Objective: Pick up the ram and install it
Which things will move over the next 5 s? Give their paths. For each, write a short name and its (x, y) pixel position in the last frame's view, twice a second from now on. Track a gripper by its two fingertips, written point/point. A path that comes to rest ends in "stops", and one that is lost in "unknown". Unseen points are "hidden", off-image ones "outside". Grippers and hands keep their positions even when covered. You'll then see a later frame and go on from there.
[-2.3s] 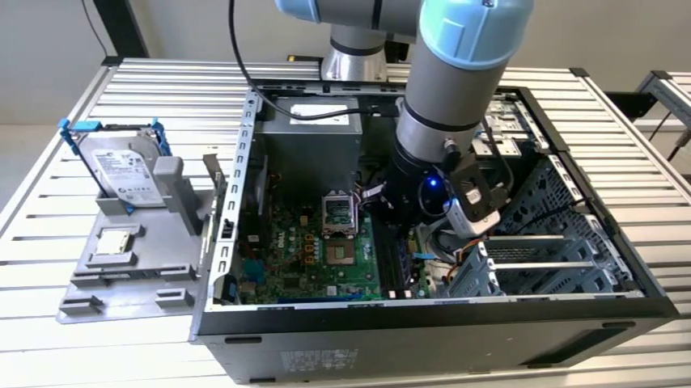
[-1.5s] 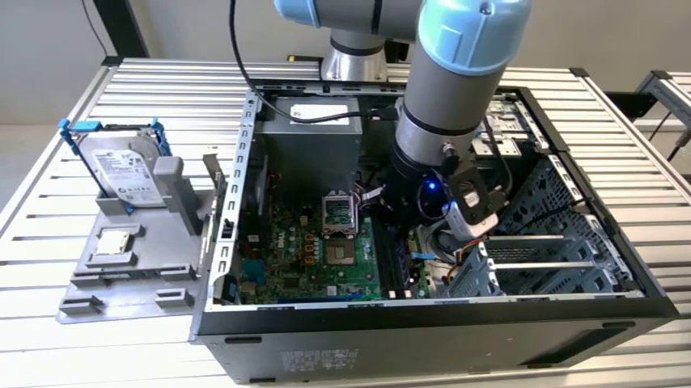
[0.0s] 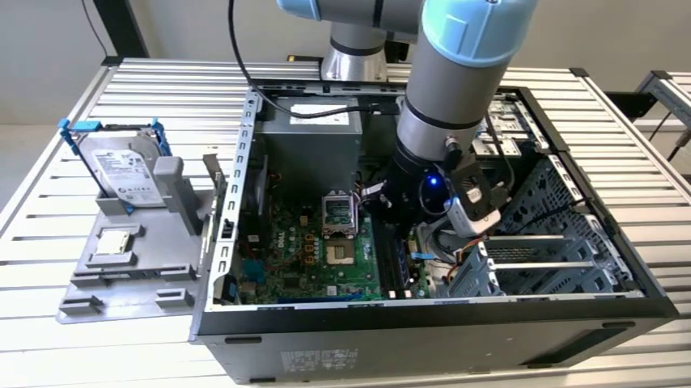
black gripper: (394, 238)/(408, 236) (397, 231)/(411, 229) (399, 224)/(413, 222) stops

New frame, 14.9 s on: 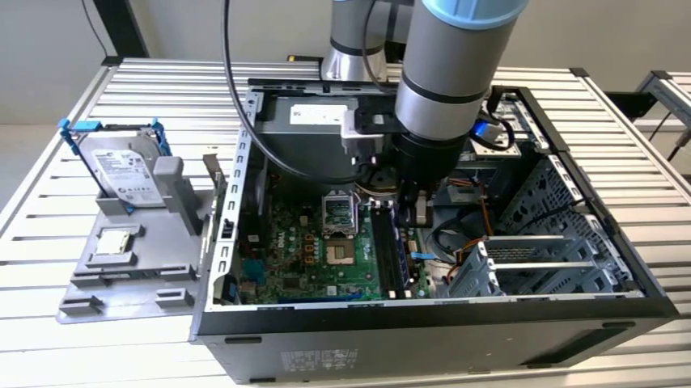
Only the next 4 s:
black gripper: (404, 228)/(402, 218) (403, 232)/(401, 221) (403, 236)/(401, 225) (402, 239)/(400, 228) (401, 242)/(399, 232) (402, 239)/(400, 229) (404, 232)/(402, 222) (406, 225)/(404, 215) (408, 218)/(406, 208)

